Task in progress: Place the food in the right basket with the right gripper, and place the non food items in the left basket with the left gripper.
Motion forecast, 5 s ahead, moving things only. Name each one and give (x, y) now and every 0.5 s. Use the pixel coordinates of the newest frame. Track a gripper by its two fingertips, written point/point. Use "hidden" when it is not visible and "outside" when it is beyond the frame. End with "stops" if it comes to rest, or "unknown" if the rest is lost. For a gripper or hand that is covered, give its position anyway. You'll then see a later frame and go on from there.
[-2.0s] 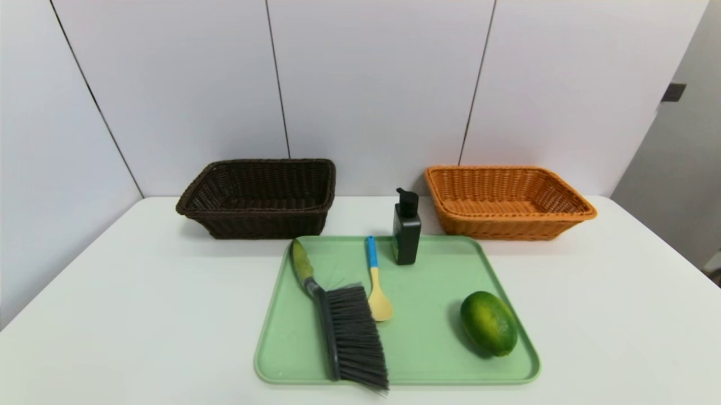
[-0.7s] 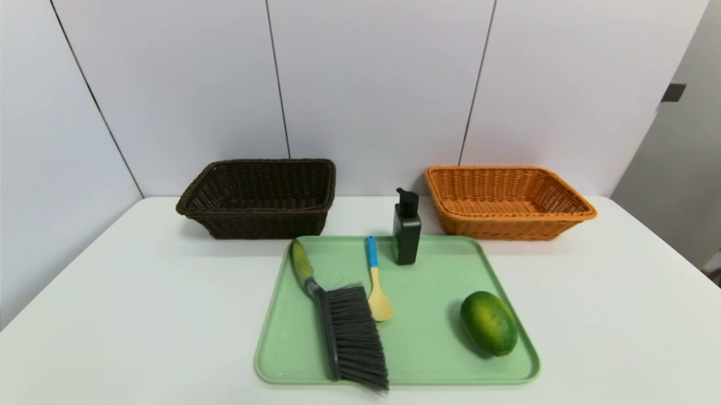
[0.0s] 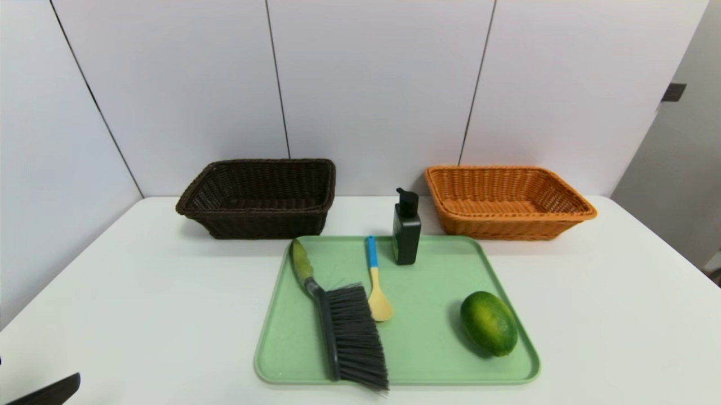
robot's left gripper: (1, 360)/(78, 371) (86, 299)/(152, 302) (158, 280)/(222, 272) (231, 267)/(300, 255) (276, 265)/(339, 249) (278, 263)/(336, 249) (280, 268)/(335, 256) (278, 271)/(331, 259) (279, 272)/(332, 260) (284, 270)/(337, 259) (290, 272)/(341, 261)
robot's right gripper: outside (677, 327)/outside (568, 270)/(627, 256) (525, 267)/(581, 253) (518, 266)/(574, 254) (521, 275)/(578, 262) (522, 286)/(579, 272) stops

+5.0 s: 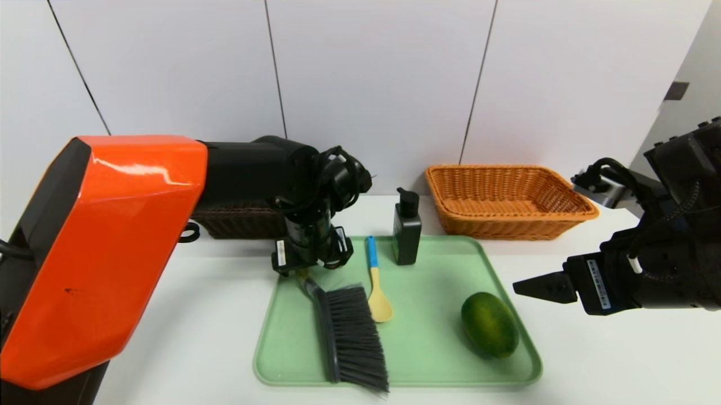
hand brush with green handle: (342, 320) (342, 320) (342, 320) (344, 323) (344, 324) (336, 335) (337, 340) (338, 345) (338, 349) (335, 351) (329, 351)
robot's left gripper: (290, 272)/(341, 261) (288, 272)/(338, 261) (295, 271)/(330, 264) (308, 271)/(320, 268) (304, 272)/(316, 270) (297, 275)/(310, 272) (302, 274)/(315, 272) (300, 274)/(314, 271) (299, 275)/(314, 272) (293, 274)/(309, 270) (280, 271)/(298, 267)

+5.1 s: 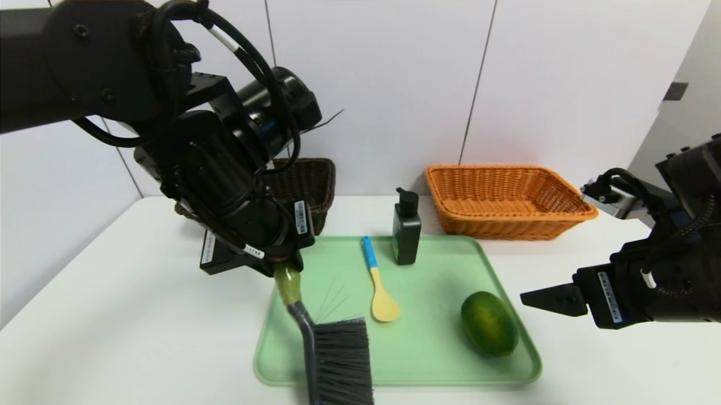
hand brush with green handle: (327, 350) (312, 343) (296, 331) (286, 283) (266, 220) (278, 174) (274, 146) (274, 142) (273, 149) (274, 160) (277, 170)
robot's left gripper: (278, 271)/(295, 266) (256, 267)/(275, 261) (234, 253)/(253, 245) (219, 211)/(236, 203) (198, 157)/(213, 149) (203, 117)/(216, 106) (203, 94)/(215, 85) (207, 95)/(217, 86) (206, 112)/(215, 103) (217, 136)/(225, 128) (224, 141)/(232, 134)
robot's right gripper: (527, 300)/(584, 286) (527, 304)/(584, 290) (527, 308)/(585, 294) (532, 308)/(590, 294) (538, 315)/(596, 300) (543, 322)/(601, 306) (544, 322)/(603, 306) (545, 330)/(604, 313) (546, 331)/(604, 314) (546, 336)/(605, 318) (547, 338)/(605, 320)

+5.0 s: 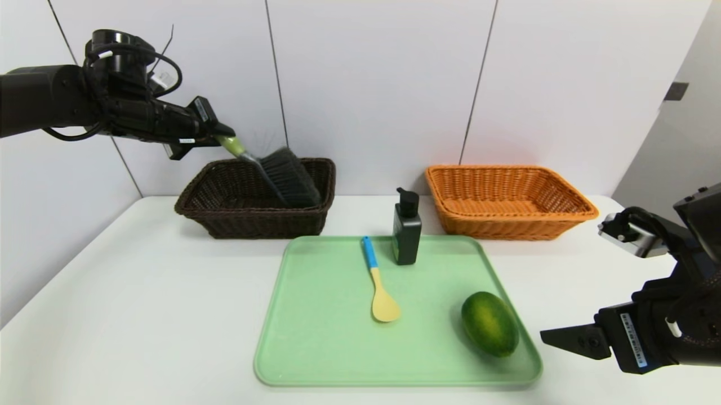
hand brush with green handle: (277, 170) (271, 176) (269, 183) (269, 183) (269, 183) (269, 183) (269, 183) hidden hidden hidden hidden
robot's left gripper: (224, 141)/(232, 134) (218, 146)/(236, 129) (192, 140)/(219, 113) (139, 134)/(177, 97) (139, 203)/(193, 165) (171, 246)/(237, 221) (233, 262)/(302, 247) (287, 263)/(351, 251) (312, 263)/(371, 255) (323, 265)/(379, 259) (324, 260)/(377, 258)
robot's right gripper: (547, 338)/(605, 320) (547, 338)/(605, 321) (547, 338)/(606, 321) (549, 334)/(608, 317) (549, 314)/(609, 301) (551, 308)/(611, 297) (549, 309)/(610, 298) stops

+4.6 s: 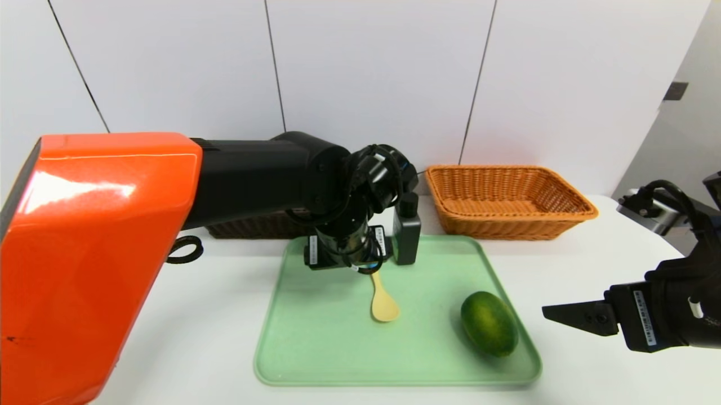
wooden spoon with blue handle: (380, 285) (380, 285) (380, 285) (380, 285) (375, 285) (360, 284) (346, 270) (285, 223) (239, 178) (236, 177) (245, 190)
robot's left gripper: (324, 263)/(379, 257) (325, 261)/(377, 260) (331, 261)/(384, 261) (336, 265)/(388, 266) (349, 269)/(377, 269) (361, 271)/(365, 271) (347, 252)/(351, 252) (294, 205)/(299, 205) (252, 163)/(255, 165) (247, 148)/(249, 151) (254, 158)/(257, 163)

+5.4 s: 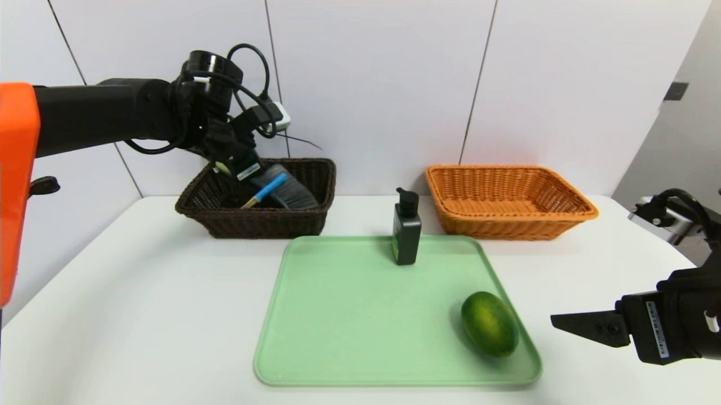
robot's left gripper: (249, 149)/(264, 171) (252, 134)/(279, 163) (285, 150)/(333, 165) (319, 186)/(382, 189) (363, 226)/(429, 231) (376, 247)/(438, 254) (389, 241)/(447, 246) (384, 237)/(439, 240) (383, 234)/(435, 236) (381, 238)/(429, 240) (396, 238)/(412, 239)
robot's right gripper: (557, 323)/(617, 310) (559, 323)/(620, 311) (564, 322)/(625, 310) (562, 321)/(622, 309) (562, 322)/(622, 310) (565, 323)/(626, 312) (566, 322)/(627, 311) (567, 323)/(628, 310) (569, 322)/(632, 306) stops

